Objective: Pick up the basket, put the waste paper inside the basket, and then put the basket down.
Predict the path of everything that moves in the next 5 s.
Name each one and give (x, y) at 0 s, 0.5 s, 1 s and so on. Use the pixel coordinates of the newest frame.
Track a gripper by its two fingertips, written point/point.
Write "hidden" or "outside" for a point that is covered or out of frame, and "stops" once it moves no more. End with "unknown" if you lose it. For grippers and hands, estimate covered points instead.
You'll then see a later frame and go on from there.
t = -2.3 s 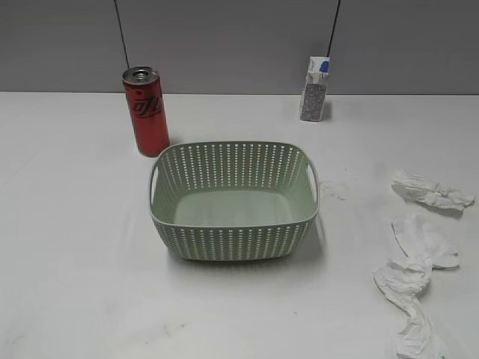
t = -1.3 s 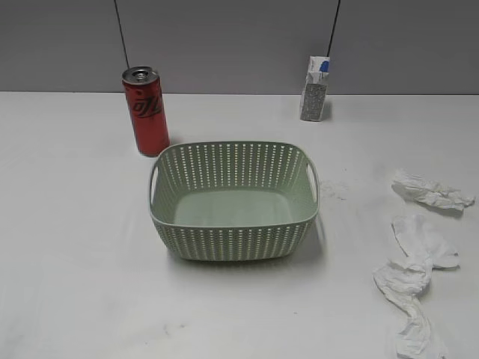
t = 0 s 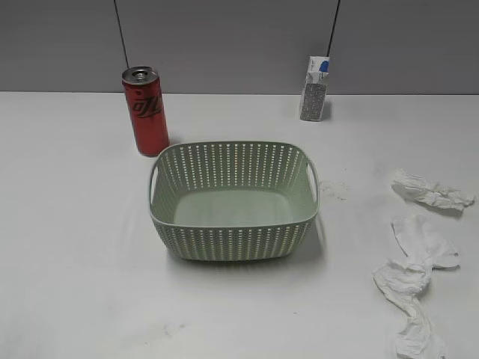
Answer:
green perforated basket: (234, 200) (233, 201) (233, 201) (232, 195) (230, 187) (229, 179) (227, 177) (226, 176) (224, 176) (226, 172) (228, 169)
crumpled white tissue: (433, 193) (433, 193) (433, 193) (433, 193) (433, 193) (433, 193) (434, 182) (435, 166) (436, 150) (317, 126) (268, 112)
robot's left gripper: outside outside/(19, 138) (115, 156)/(152, 159) (145, 196)/(174, 199) (166, 196)/(166, 196) (166, 184)/(166, 184) (159, 159)/(159, 159) (158, 161)/(158, 161) (158, 161)/(158, 161) (161, 158)/(161, 158) (162, 157)/(162, 157)
robot's right gripper: outside outside outside outside outside outside (410, 186)/(449, 187) (402, 194)/(428, 195) (423, 170)/(424, 170) (295, 86)/(297, 86) (238, 164)/(269, 150)

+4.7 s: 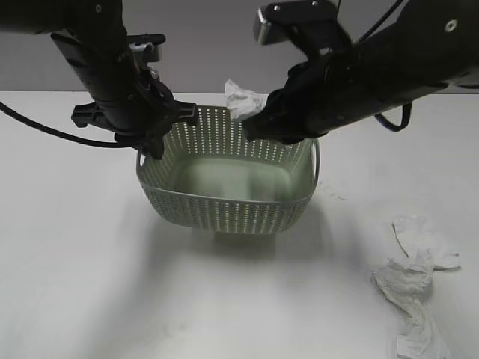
crumpled white tissue: (260, 114) (275, 109) (298, 159) (251, 195) stops
flat white tissue: (424, 242) (424, 242) (424, 242) (424, 242) (424, 242) (422, 243) (412, 231) (376, 185) (291, 94) (266, 169) (263, 177)
robot's right gripper: (258, 134)/(261, 133) (242, 148)/(281, 133) (256, 106)/(292, 97) (305, 117)/(342, 111) (401, 212)/(443, 209) (390, 246)/(429, 244) (391, 228)/(395, 227) (396, 174)/(396, 174) (278, 87)/(278, 87) (233, 145)/(272, 127) (318, 160)/(363, 143)

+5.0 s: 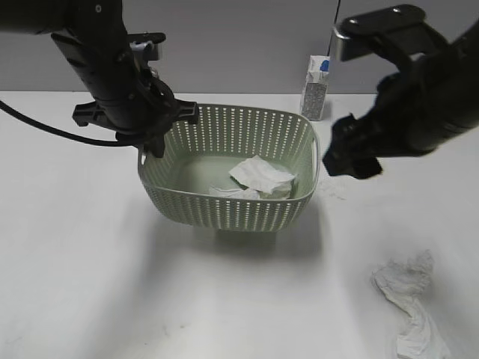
green perforated basket: (228, 168) (228, 169) (227, 174) (230, 176) (235, 174) (239, 174) (242, 171) (255, 161) (260, 179) (254, 178) (254, 178)
crumpled white tissue: (251, 194) (250, 196) (248, 201) (251, 202) (256, 200) (260, 200) (263, 197) (281, 187) (284, 198) (279, 194) (279, 194)
flat white tissue: (263, 177) (262, 179) (260, 184) (263, 186) (269, 184) (272, 184) (275, 181) (288, 169) (287, 187) (280, 185) (280, 185)
long twisted white tissue: (410, 303) (410, 304) (401, 303) (375, 210) (319, 121) (268, 161) (272, 190) (287, 181) (290, 195) (285, 192) (285, 192)
robot's left gripper: (163, 156)/(163, 156) (162, 155)/(162, 155) (161, 164)/(161, 164) (162, 164)/(162, 164) (170, 161)/(170, 161) (173, 161)/(173, 161) (173, 160)/(173, 160) (190, 153)/(190, 153) (186, 165)/(206, 164) (117, 123)/(163, 122) outside/(40, 96)
robot's right gripper: (332, 167)/(377, 149) (396, 309)/(442, 298) (383, 331)/(424, 321) (397, 277)/(398, 277) (307, 106)/(308, 106) (241, 185)/(274, 176) (250, 160)/(288, 145) (439, 83)/outside outside outside outside

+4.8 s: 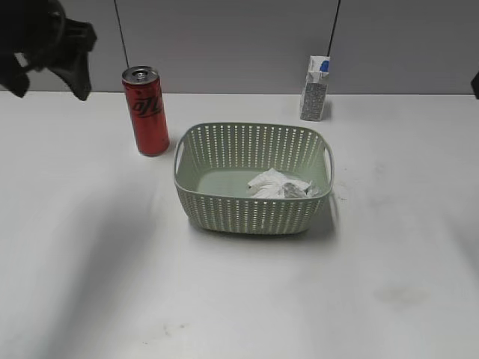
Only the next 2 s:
robot's left gripper: (31, 90)/(85, 97) outside outside stops
robot's right gripper: (478, 90)/outside outside outside outside outside

